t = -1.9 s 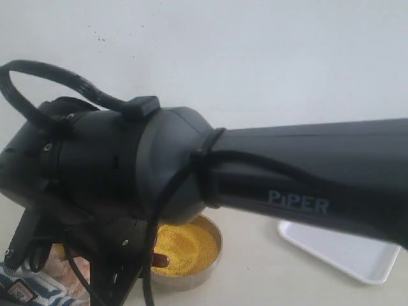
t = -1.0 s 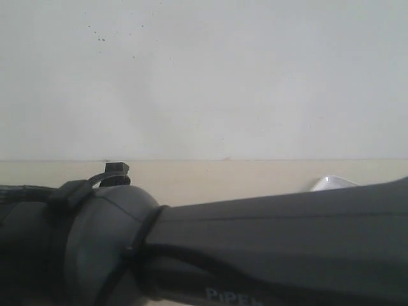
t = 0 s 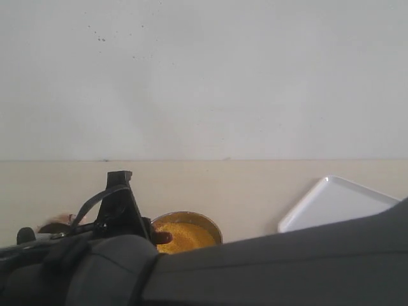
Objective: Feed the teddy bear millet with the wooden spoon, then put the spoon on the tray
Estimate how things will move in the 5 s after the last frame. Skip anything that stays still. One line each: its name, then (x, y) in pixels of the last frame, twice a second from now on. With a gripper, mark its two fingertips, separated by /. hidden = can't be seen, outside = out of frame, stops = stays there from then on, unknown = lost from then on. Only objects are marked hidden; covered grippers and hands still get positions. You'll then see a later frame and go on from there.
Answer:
wooden spoon: (103, 234) (91, 221) (91, 213) (168, 197) hidden hidden hidden hidden hidden hidden hidden
right gripper: (131, 240)/(131, 231) (124, 225)/(124, 216) (124, 217)/(124, 208) (191, 203)/(193, 194) (234, 203)/(237, 195) (236, 214)/(238, 206) (221, 226)/(220, 217) (211, 232)/(209, 223) (203, 241)/(201, 232) (198, 253)/(196, 244) (198, 256)/(198, 247)

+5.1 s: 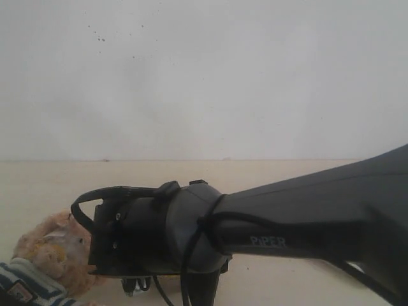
wooden spoon: hidden (198, 246) (204, 244) (195, 244) (186, 245) (177, 245) (147, 274) (147, 274) (150, 272) (152, 269) (149, 263)
right gripper: (198, 256)/(199, 247) (213, 253)/(215, 244) (220, 253)/(224, 245) (214, 258)/(219, 251) (208, 264)/(214, 257) (201, 269)/(209, 263) (176, 295)/(182, 287) (176, 294)/(183, 286) (179, 291)/(185, 283) (181, 288)/(188, 281) (178, 281)/(184, 273)

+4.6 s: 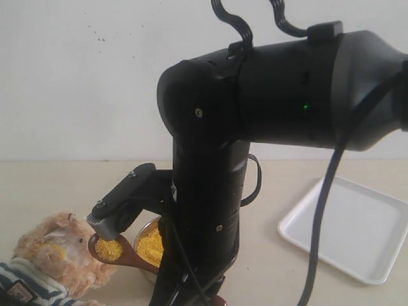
wooden spoon: (152, 269) (148, 261) (144, 254) (136, 248) (124, 246) (114, 244) (115, 244) (110, 252) hidden hidden hidden
right gripper: (182, 288)/(188, 281) (177, 280)/(183, 272) (172, 271)/(178, 263) (163, 264)/(168, 255) (148, 259)/(152, 250) (136, 253)/(139, 245) (136, 252)/(138, 243) (130, 258)/(131, 249) (132, 258)/(133, 249) (133, 255)/(133, 246) (132, 247)/(132, 238)

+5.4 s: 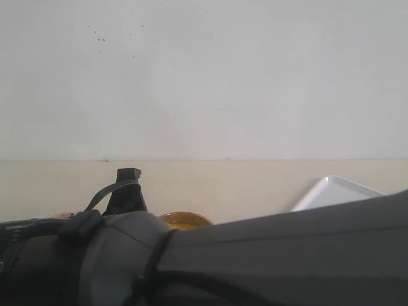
wooden spoon: hidden hidden (112, 238) (111, 228) (110, 217) (110, 208) hidden (274, 234) (314, 203) (314, 201) (328, 200)
right gripper: (136, 246)/(136, 237) (137, 245)/(137, 236) (138, 244)/(138, 235) (138, 234)/(138, 225) (138, 223)/(138, 215) (141, 218)/(142, 209) (181, 233)/(183, 225) (287, 254)/(295, 249) (322, 232)/(330, 230) (320, 227)/(328, 225) (333, 223)/(341, 222)

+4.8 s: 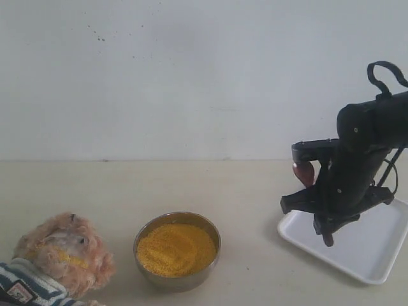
wooden spoon: (314, 201) (349, 198) (345, 222) (341, 222) stops
right gripper: (319, 224)/(327, 222) (354, 222)/(361, 221) (350, 249)/(358, 247) (347, 249)/(361, 247) (344, 240)/(364, 238) (342, 204)/(368, 205) outside outside outside outside outside

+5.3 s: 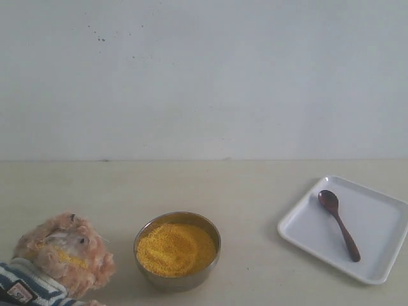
teddy bear in striped sweater: (52, 271) (52, 271) (52, 271) (52, 271) (52, 271) (52, 270) (52, 268) (51, 265) (49, 263) stops
left gripper: (18, 304)/(25, 296) (18, 304)/(25, 296) (18, 304)/(25, 296) (18, 304)/(25, 296) (18, 304)/(25, 296) (19, 303)/(26, 295) (26, 297)/(29, 286) (33, 291)/(32, 278) (37, 285)/(33, 271) (38, 283)/(34, 270) (41, 285)/(36, 271)

